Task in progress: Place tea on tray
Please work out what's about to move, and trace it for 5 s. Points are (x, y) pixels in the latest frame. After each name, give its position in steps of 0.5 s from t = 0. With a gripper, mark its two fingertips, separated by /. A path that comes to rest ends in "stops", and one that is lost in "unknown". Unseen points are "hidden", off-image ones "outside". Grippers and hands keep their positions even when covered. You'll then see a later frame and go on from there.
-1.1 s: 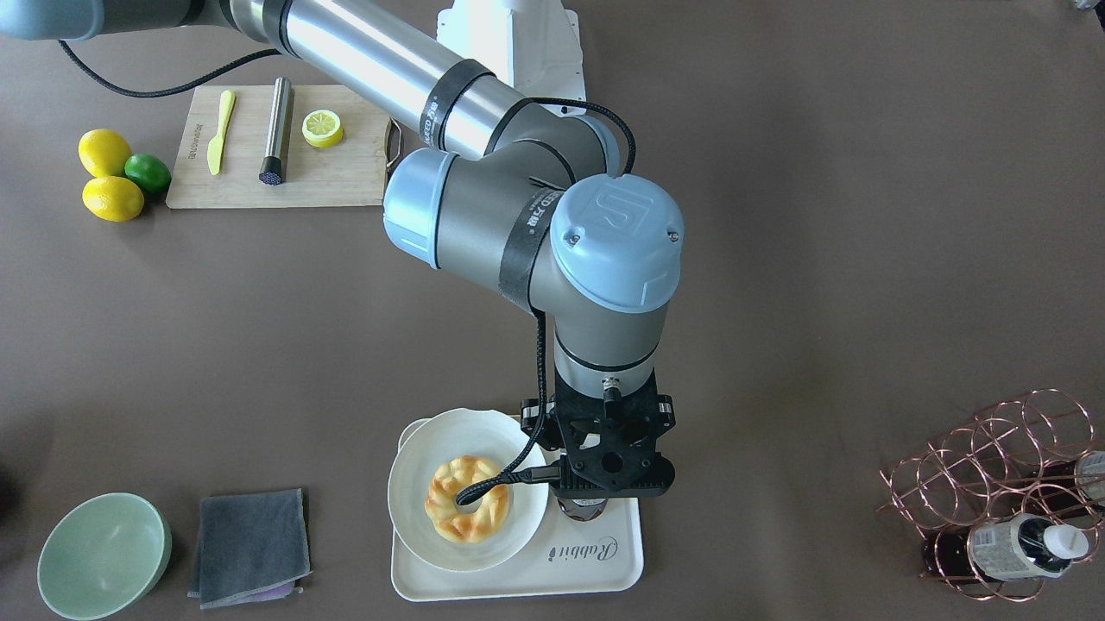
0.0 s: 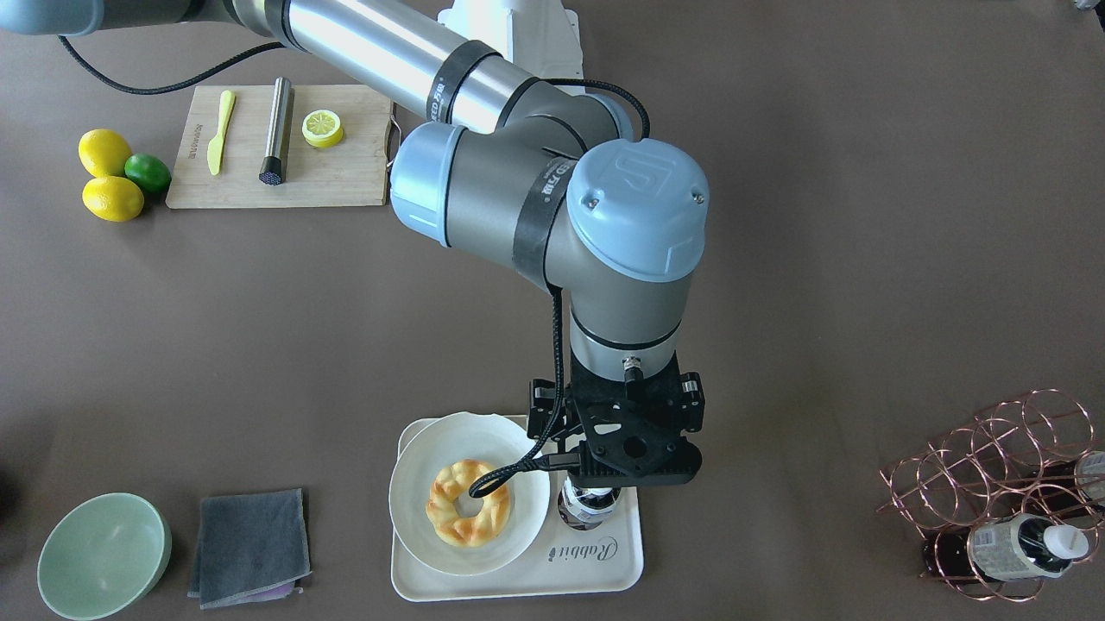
robot's right gripper: (653, 457)/(562, 460) (664, 357)/(558, 358) (369, 296)/(258, 298) (26, 256)/outside outside outside outside outside outside outside outside

